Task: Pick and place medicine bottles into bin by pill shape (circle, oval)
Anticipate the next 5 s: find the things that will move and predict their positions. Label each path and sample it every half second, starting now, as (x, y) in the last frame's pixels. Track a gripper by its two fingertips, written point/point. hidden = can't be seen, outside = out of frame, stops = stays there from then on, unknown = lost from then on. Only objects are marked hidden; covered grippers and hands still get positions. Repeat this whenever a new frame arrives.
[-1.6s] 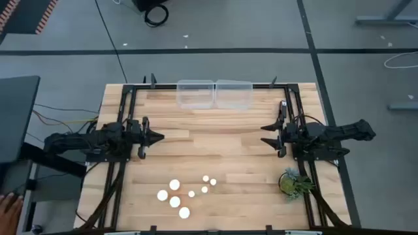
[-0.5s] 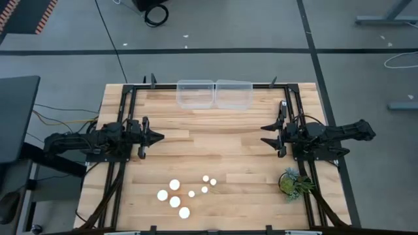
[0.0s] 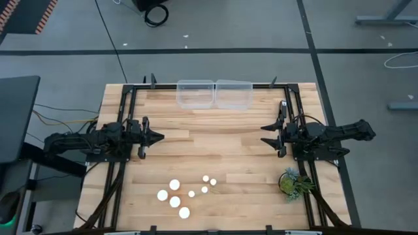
robot's left gripper: (165, 136)/(165, 138) (163, 134)/(163, 135) (159, 151)/(159, 152) (165, 149)/(164, 151) (168, 145)/(168, 149) (169, 139)/(169, 143) (169, 143)/(168, 147) (167, 152)/(167, 155) (166, 166)/(166, 170) (167, 172)/(167, 179) (170, 173)/(170, 184)

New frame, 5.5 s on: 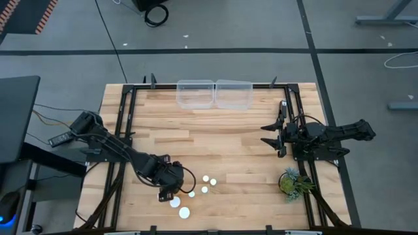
robot's left gripper: (171, 176)/(172, 188) (169, 178)/(171, 192) (170, 177)/(172, 191) (171, 177)/(173, 191) (173, 178)/(175, 192) (174, 176)/(177, 190) (174, 177)/(176, 189) (175, 177)/(177, 186) (178, 172)/(179, 180) (185, 156)/(186, 165) (190, 122)/(192, 131)

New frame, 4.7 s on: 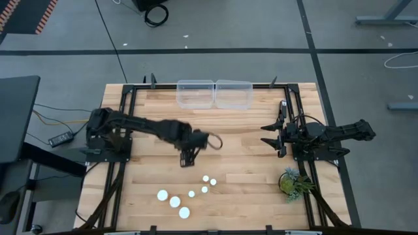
orange pill bottle with white cap: hidden hidden hidden hidden (216, 78) (206, 83) (197, 87) hidden hidden hidden hidden
robot's left gripper: (190, 143)/(191, 152) (192, 110)/(195, 118) (196, 89)/(200, 97) (207, 74)/(211, 81) (213, 72)/(218, 79) (202, 78)/(206, 84) (194, 87)/(198, 93) (191, 91)/(195, 97) (186, 93)/(190, 99) (182, 95)/(187, 101) (182, 96)/(186, 102)

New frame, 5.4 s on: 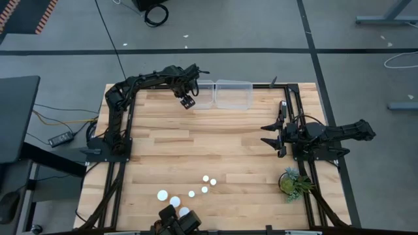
robot's left gripper: (181, 95)/(186, 103) (181, 95)/(186, 102) (185, 88)/(190, 96) (183, 106)/(186, 115) (177, 132)/(178, 141) (167, 150)/(169, 159) (157, 171)/(160, 180) (151, 188)/(154, 200) (155, 191)/(160, 204) (161, 187)/(168, 202) (162, 189)/(167, 201)

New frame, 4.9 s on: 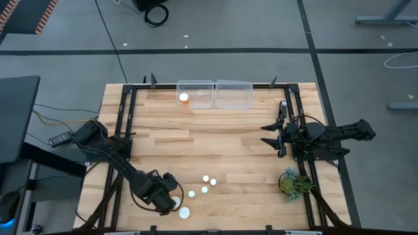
orange pill bottle with white cap: hidden hidden hidden hidden hidden hidden (205, 78) (202, 77) (196, 81) hidden hidden
robot's left gripper: (162, 188)/(168, 200) (164, 189)/(167, 198) (171, 178)/(172, 188) (182, 160)/(183, 170) (190, 130)/(191, 140) (199, 107)/(200, 116) (202, 83)/(205, 92) (201, 68)/(204, 77) (194, 81)/(198, 88) (195, 82)/(200, 89) (196, 85)/(201, 91)

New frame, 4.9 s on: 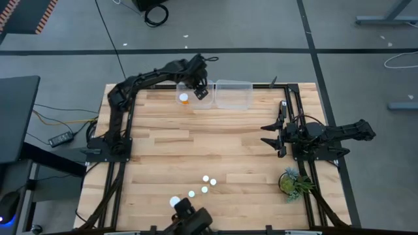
robot's left gripper: (198, 84)/(202, 91) (191, 88)/(196, 94) (194, 93)/(199, 99) (194, 92)/(199, 100) (195, 89)/(201, 97) (201, 100)/(203, 110) (197, 125)/(198, 134) (195, 142)/(194, 150) (193, 159)/(191, 167) (177, 167)/(176, 175) (163, 186)/(164, 194)

